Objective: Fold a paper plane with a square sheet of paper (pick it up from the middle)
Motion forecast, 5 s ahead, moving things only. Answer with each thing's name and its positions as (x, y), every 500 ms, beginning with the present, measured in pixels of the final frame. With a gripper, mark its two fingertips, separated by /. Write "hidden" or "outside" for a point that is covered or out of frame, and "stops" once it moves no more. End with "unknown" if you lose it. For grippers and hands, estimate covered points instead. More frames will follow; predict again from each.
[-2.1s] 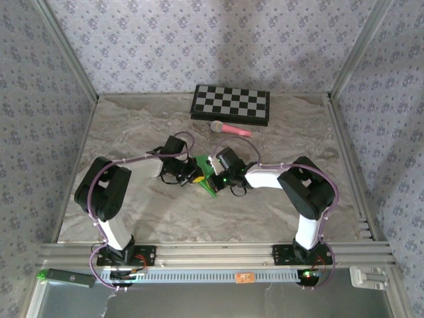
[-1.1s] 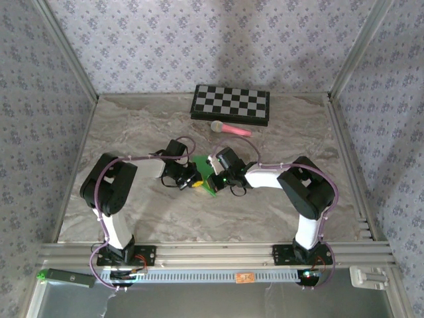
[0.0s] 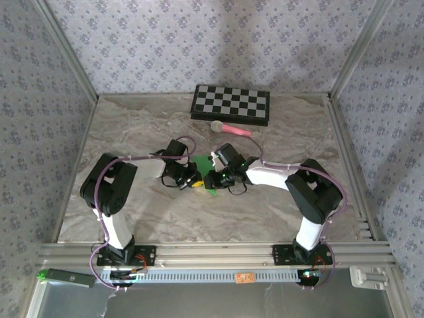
robot's right gripper: (206, 185)/(209, 185) (206, 184)/(208, 184) (206, 186)/(208, 186) (206, 187)/(208, 187) (207, 186)/(209, 186) (205, 188)/(207, 188) (207, 191)/(208, 191) (207, 193)/(209, 193) (213, 200)/(215, 200) (210, 186)/(211, 186) (210, 192)/(211, 192)

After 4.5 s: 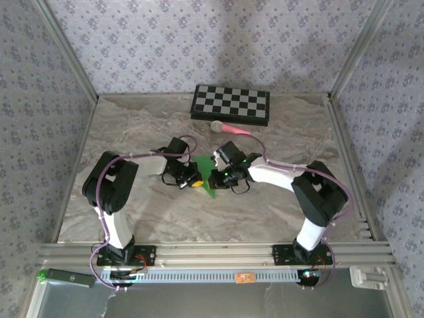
robot's left gripper: (202, 183)/(202, 183) (203, 181)/(203, 180) (206, 180)/(206, 180) (205, 185)/(205, 185) (202, 183)/(203, 183) (193, 175)/(194, 175) (189, 163)/(191, 162) (198, 178)/(199, 178) stops
robot's right gripper: (210, 186)/(211, 186) (210, 192)/(211, 192) (211, 192)/(211, 192) (211, 192)/(211, 192) (212, 192)/(212, 192) (211, 190)/(212, 190) (211, 190)/(211, 190) (211, 190)/(212, 189) (210, 186)/(211, 186) (202, 183)/(202, 183) (204, 186)/(205, 186)

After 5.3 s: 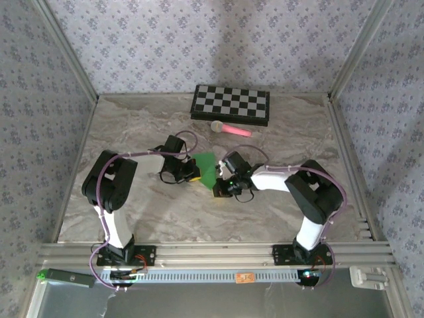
robot's left gripper: (199, 177)/(199, 177) (196, 162)/(202, 158) (187, 172)/(193, 165) (192, 174)/(196, 169) (194, 173)/(197, 170) (197, 172)/(199, 169) (199, 169)/(201, 167) (201, 169)/(201, 169) stops
robot's right gripper: (215, 194)/(215, 194) (213, 174)/(216, 174) (210, 180)/(213, 180) (210, 178)/(214, 179) (210, 178)/(214, 179) (210, 178)/(214, 179) (211, 178)/(214, 179) (213, 174)/(221, 174) (215, 178)/(223, 173) (212, 183)/(220, 176) (213, 181)/(219, 176)

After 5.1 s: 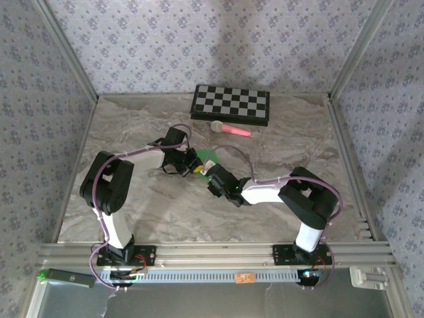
green folded paper: (207, 165) (205, 167) (202, 168) (201, 169) (200, 169) (201, 169) (201, 169) (201, 170) stops
robot's left gripper: (202, 168)/(202, 167) (202, 167)/(203, 166) (184, 160)/(189, 153) (191, 174)/(195, 170) (196, 174)/(200, 169) (196, 175)/(202, 169) (195, 175)/(202, 169) (194, 176)/(202, 170) (191, 176)/(199, 170) (194, 172)/(200, 168) (197, 174)/(203, 169)
robot's right gripper: (213, 180)/(218, 176) (215, 180)/(217, 178) (213, 180)/(214, 179) (212, 180)/(214, 179) (212, 180)/(214, 178) (211, 180)/(214, 178) (211, 180)/(214, 177) (212, 179)/(213, 178) (210, 179)/(211, 179) stops

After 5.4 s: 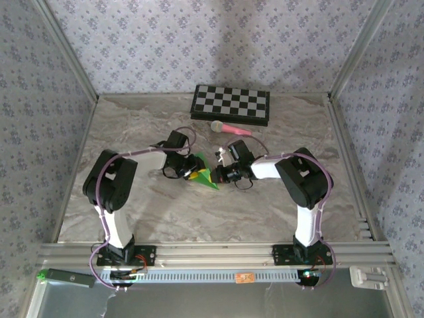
robot's left gripper: (198, 175)/(204, 170) (197, 176)/(204, 172) (197, 176)/(203, 172) (195, 168)/(202, 163) (199, 169)/(202, 167) (204, 172)/(206, 171) stops
robot's right gripper: (210, 180)/(210, 180) (209, 180)/(211, 180) (210, 180)/(211, 180) (212, 180)/(212, 180) (212, 180)/(212, 180) (212, 180)/(213, 180) (212, 180)/(212, 180) (212, 180)/(213, 180) (214, 183)/(216, 183) (215, 184)/(217, 184) (217, 180)/(220, 180)

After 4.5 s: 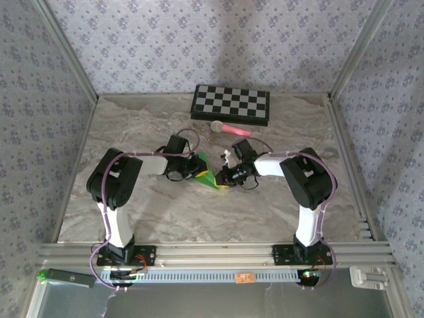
robot's right gripper: (215, 184)/(217, 184) (216, 180)/(220, 180) (210, 178)/(212, 178) (213, 183)/(214, 183) (213, 183)/(215, 183) (215, 185)/(216, 185) (216, 187)/(218, 187) (217, 189)/(218, 189) (215, 184)/(215, 184) stops

